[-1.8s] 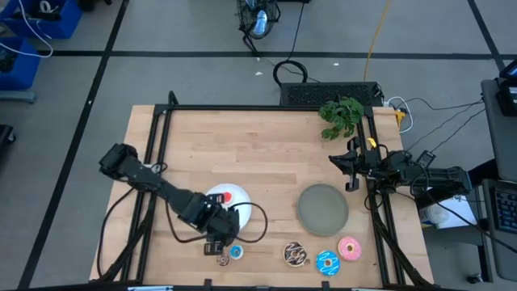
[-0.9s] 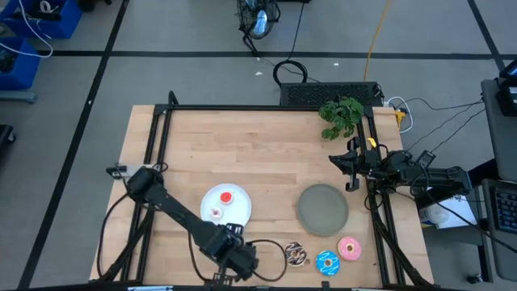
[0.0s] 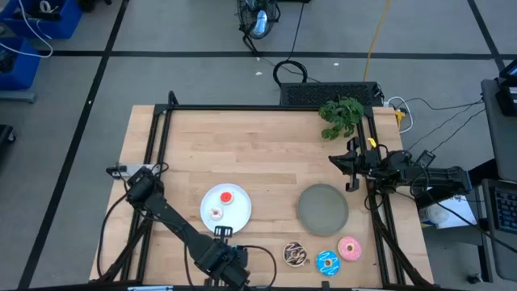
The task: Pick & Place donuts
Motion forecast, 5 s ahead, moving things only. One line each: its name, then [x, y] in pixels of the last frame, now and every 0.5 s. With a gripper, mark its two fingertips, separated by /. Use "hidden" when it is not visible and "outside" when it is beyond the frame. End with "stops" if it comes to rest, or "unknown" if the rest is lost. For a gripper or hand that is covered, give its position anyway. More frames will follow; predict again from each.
robot's left gripper: [225, 257]/[225, 257] [227, 254]/[227, 257] [225, 258]/[226, 268] [224, 252]/[229, 273] [223, 253]/[226, 274] [223, 248]/[225, 268] [223, 249]/[225, 268] [224, 254]/[225, 263] [222, 252]/[223, 261] [218, 236]/[220, 246] [218, 236]/[220, 245]

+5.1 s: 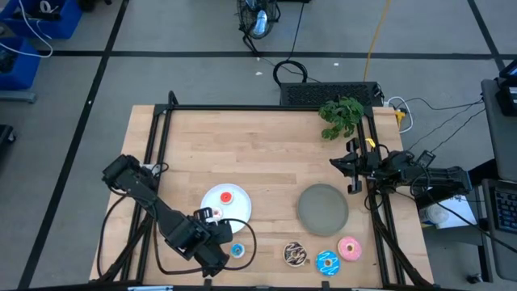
robot's left gripper: [218, 236]/[220, 245] [218, 235]/[220, 245] [219, 235]/[220, 244] [226, 223]/[228, 233] [238, 196]/[240, 204] [240, 194]/[242, 202] [239, 198]/[241, 206] [240, 198]/[242, 205] [241, 199]/[243, 207] [240, 202]/[241, 211] [240, 200]/[241, 213]

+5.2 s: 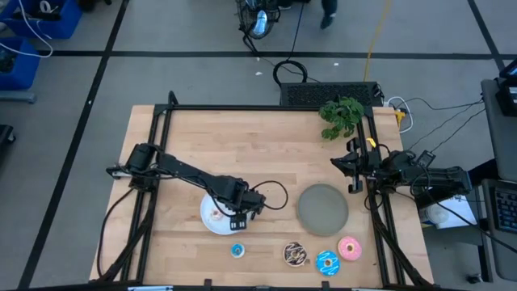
robot's left gripper: [242, 201]/[243, 215] [245, 211]/[245, 221] [240, 229]/[240, 230] [245, 233]/[245, 234] [246, 234]/[246, 234] [242, 246]/[242, 247] [242, 244]/[242, 248] [240, 246]/[238, 262] [244, 245]/[240, 263] [242, 243]/[238, 261] [241, 246]/[238, 258]

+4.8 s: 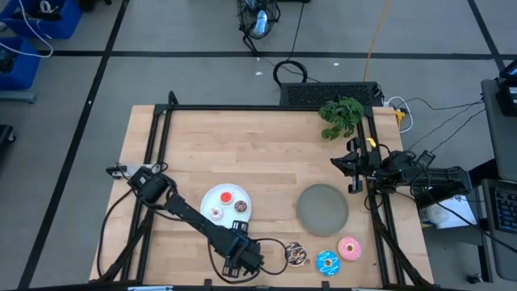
robot's left gripper: [241, 244]/[238, 260] [241, 253]/[240, 260] [235, 238]/[234, 246] [235, 231]/[234, 240] [236, 231]/[235, 239] [236, 230]/[235, 238] [246, 207]/[245, 216] [237, 209]/[236, 216] [228, 205]/[230, 213] [232, 213]/[233, 220] [232, 215]/[233, 222]

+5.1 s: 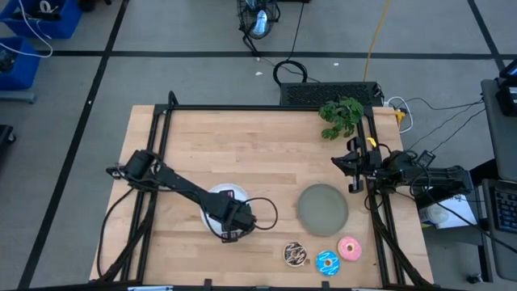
robot's left gripper: [232, 214]/[233, 223] [234, 211]/[235, 228] [224, 209]/[224, 224] [209, 193]/[209, 194] [201, 181]/[201, 181] [199, 176]/[199, 176] [202, 169]/[202, 171] [202, 169]/[202, 171] [202, 168]/[202, 171] stops
robot's right gripper: [335, 159]/[335, 159] [335, 159]/[335, 159] [334, 160]/[334, 160] [334, 160]/[334, 160] [332, 160]/[332, 160] [324, 164]/[324, 164] [322, 159]/[322, 159] [314, 178]/[314, 178] [323, 225]/[323, 225] [345, 249]/[345, 249] [345, 248]/[346, 247]

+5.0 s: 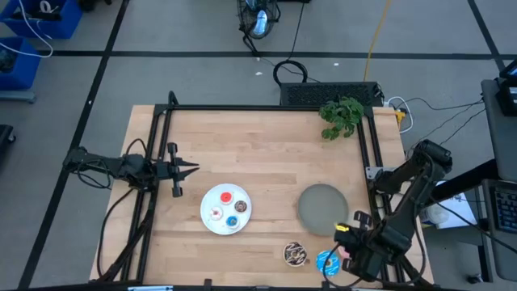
large pink donut: [349, 248] [349, 248] [349, 248] [349, 248] [349, 248] hidden hidden hidden [331, 245] [325, 224] [319, 203]
robot's right gripper: [345, 248]/[346, 247] [349, 252]/[351, 239] [349, 252]/[351, 238] [349, 251]/[350, 239] [351, 250]/[352, 244] [351, 256]/[351, 255] [340, 252]/[340, 251] [334, 249]/[334, 248] [328, 240]/[328, 239] [317, 205]/[317, 204] [315, 188]/[315, 187]

